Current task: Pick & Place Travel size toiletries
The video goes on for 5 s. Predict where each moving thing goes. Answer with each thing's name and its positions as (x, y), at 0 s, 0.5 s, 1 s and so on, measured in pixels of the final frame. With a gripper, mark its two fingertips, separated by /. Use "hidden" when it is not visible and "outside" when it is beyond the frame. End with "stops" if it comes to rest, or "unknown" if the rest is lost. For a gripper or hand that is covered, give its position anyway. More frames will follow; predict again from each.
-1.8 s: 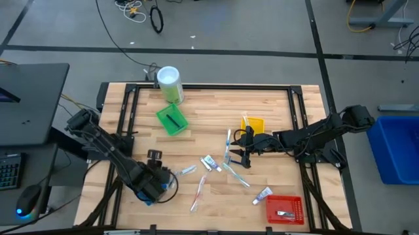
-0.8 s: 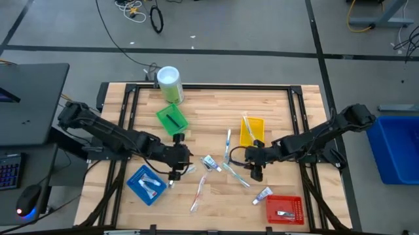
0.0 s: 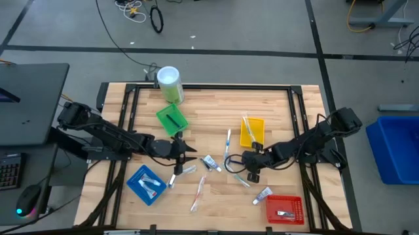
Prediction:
dark blue razor: (236, 162) (235, 163) (223, 146) (213, 140) (213, 139) (213, 139) (213, 138) (209, 129) (177, 115) (174, 117) (172, 118)
robot's left gripper: (197, 152)/(197, 158) (197, 152)/(197, 158) (202, 147)/(202, 154) (207, 134)/(208, 141) (215, 134)/(216, 144) (219, 138)/(220, 140) (219, 136)/(219, 138) (211, 126)/(212, 128) (179, 117)/(180, 119) (171, 118)/(171, 120) (169, 117)/(168, 121)
robot's right gripper: (245, 166)/(246, 163) (243, 166)/(243, 165) (227, 149)/(227, 148) (216, 143)/(217, 142) (216, 141)/(216, 140) (216, 141)/(216, 140) (216, 140)/(216, 137) (221, 138)/(224, 130) stops

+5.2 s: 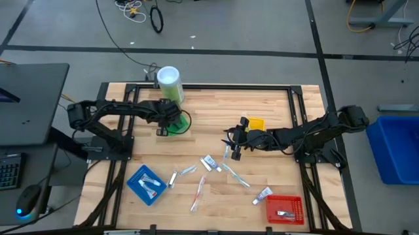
wrapped green toothbrush: (236, 175) (236, 175) (236, 175) (236, 175) (236, 175) (236, 175) (236, 175) (237, 174) (245, 152) (250, 133) (251, 126)
robot's left gripper: (169, 116)/(169, 121) (183, 112)/(184, 118) (189, 131)/(190, 137) (195, 151)/(195, 158) (195, 150)/(196, 156) stops
robot's right gripper: (222, 139)/(224, 132) (222, 141)/(224, 133) (222, 144)/(224, 136) (222, 151)/(223, 143) (229, 172)/(228, 165) (234, 174)/(235, 167) (236, 177)/(238, 170) (238, 174)/(238, 172) (247, 159)/(247, 158) (252, 125)/(252, 124) (253, 126)/(254, 126)

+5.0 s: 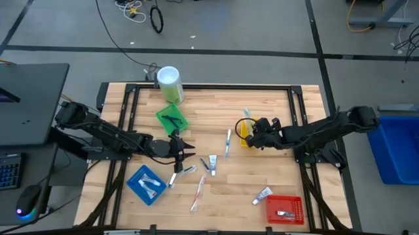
robot's right gripper: (253, 126)/(254, 126) (249, 127)/(253, 124) (233, 127)/(237, 121) (231, 145)/(232, 139) (231, 146)/(232, 138) (226, 139)/(227, 132) (226, 144)/(226, 138) (226, 147)/(226, 138) (235, 178)/(232, 169) (254, 201)/(251, 191) (258, 199)/(256, 190)

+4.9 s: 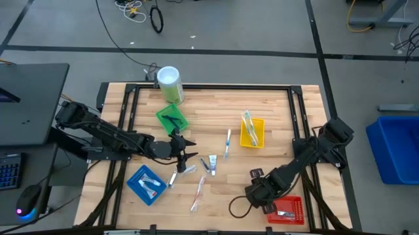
white and purple toothpaste tube: hidden hidden hidden hidden hidden (232, 131) (221, 120) (219, 119) (221, 117) (217, 117) (216, 117)
robot's left gripper: (196, 145)/(198, 153) (196, 145)/(198, 153) (196, 145)/(197, 153) (196, 145)/(198, 154) (197, 147)/(198, 155) (198, 140)/(200, 148) (200, 127)/(204, 134) (215, 121)/(219, 128) (218, 125)/(222, 132) (219, 124)/(222, 131) (216, 121)/(219, 126)
robot's right gripper: (258, 199)/(255, 190) (261, 202)/(258, 193) (261, 199)/(259, 194) (249, 190)/(248, 187) (236, 148)/(235, 146) (231, 129)/(233, 127) (219, 116)/(221, 114) (217, 118)/(219, 116) (219, 116)/(220, 114) (214, 117)/(216, 115) (213, 117)/(214, 115)

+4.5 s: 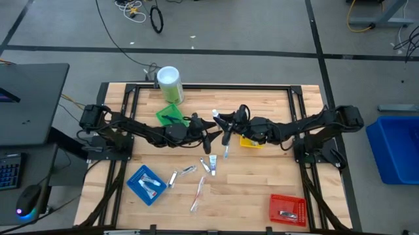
white and purple toothpaste tube: (217, 117) (216, 117) (215, 117) (208, 125) (184, 148) (159, 170) (145, 178) (139, 181) hidden hidden hidden
robot's left gripper: (219, 124)/(222, 131) (216, 121)/(219, 126) (217, 123)/(217, 123) (209, 127)/(209, 127) (183, 160)/(183, 161) (145, 182)/(145, 182) (134, 183)/(134, 183) (131, 182)/(131, 188) (157, 170)/(157, 177) (182, 154)/(186, 160) (188, 144)/(193, 149)
robot's right gripper: (214, 117)/(216, 115) (213, 117)/(214, 115) (213, 118)/(215, 115) (216, 121)/(221, 113) (219, 122)/(224, 114) (220, 122)/(224, 115) (220, 121)/(224, 115) (220, 122)/(224, 115) (220, 121)/(224, 115) (217, 135)/(219, 126) (224, 145)/(226, 138)

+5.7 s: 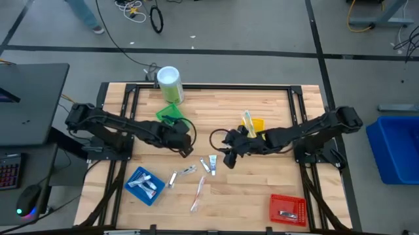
wrapped blue toothbrush: (227, 144) (227, 144) (228, 144) (229, 143) (230, 142) (232, 142) (247, 130) (252, 130) stops
robot's left gripper: (183, 135)/(186, 139) (183, 131)/(186, 136) (179, 120)/(183, 125) (179, 119)/(182, 124) (179, 119)/(182, 124) (181, 124)/(184, 129) (193, 140)/(195, 145) (195, 145)/(196, 150) (194, 148)/(195, 153) stops
robot's right gripper: (220, 149)/(223, 142) (225, 139)/(230, 135) (230, 142)/(235, 138) (228, 140)/(233, 138) (225, 140)/(230, 138) (229, 140)/(229, 140) (247, 121)/(247, 121) (248, 120)/(248, 120) (250, 128)/(251, 127) (247, 128)/(252, 124) (236, 135)/(240, 129)

